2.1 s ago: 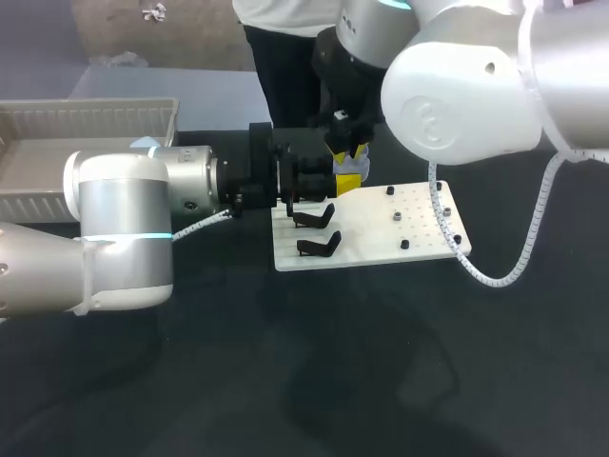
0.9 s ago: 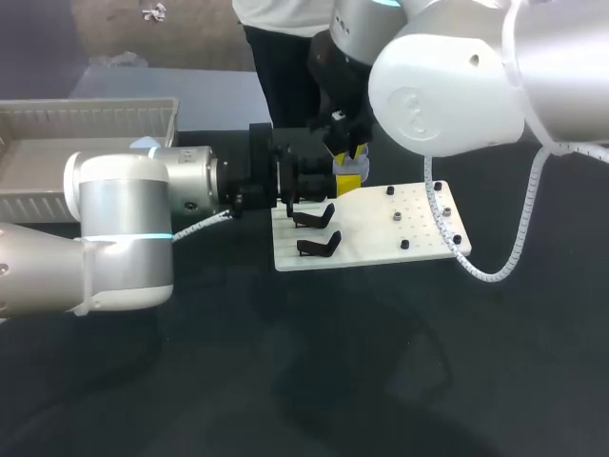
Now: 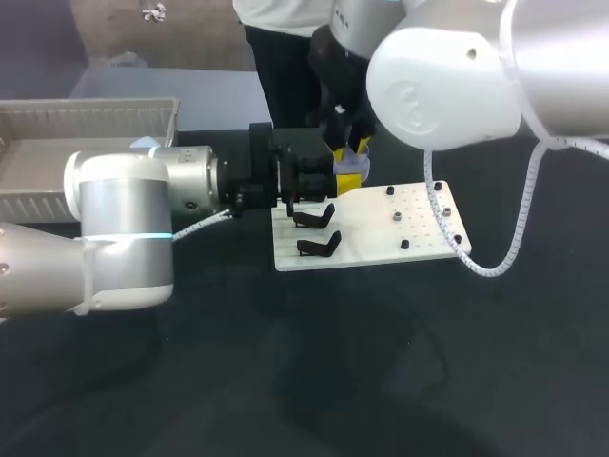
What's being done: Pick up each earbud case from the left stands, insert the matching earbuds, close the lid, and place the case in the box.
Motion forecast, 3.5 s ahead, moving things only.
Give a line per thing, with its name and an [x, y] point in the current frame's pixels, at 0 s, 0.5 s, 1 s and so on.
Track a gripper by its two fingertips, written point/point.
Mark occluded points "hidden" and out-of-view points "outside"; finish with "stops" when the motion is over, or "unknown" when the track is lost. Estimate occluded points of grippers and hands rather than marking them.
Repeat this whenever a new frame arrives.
lavender earbud case: [351, 165] [351, 165] [351, 165] [351, 166] [351, 168] [322, 139] [224, 89] [129, 104]
robot's left gripper: [358, 168]/[360, 178] [358, 167]/[360, 178] [358, 167]/[360, 178] [358, 167]/[360, 178] [358, 168]/[360, 178] [330, 138]/[332, 150] [229, 88]/[233, 100] [133, 102]/[140, 113]
robot's right gripper: [339, 155]/[353, 149] [337, 127]/[355, 120] [353, 124]/[371, 118] [352, 139]/[370, 134] [353, 149]/[371, 146] [352, 123]/[405, 114] [359, 129]/[422, 118] [350, 142]/[415, 131]

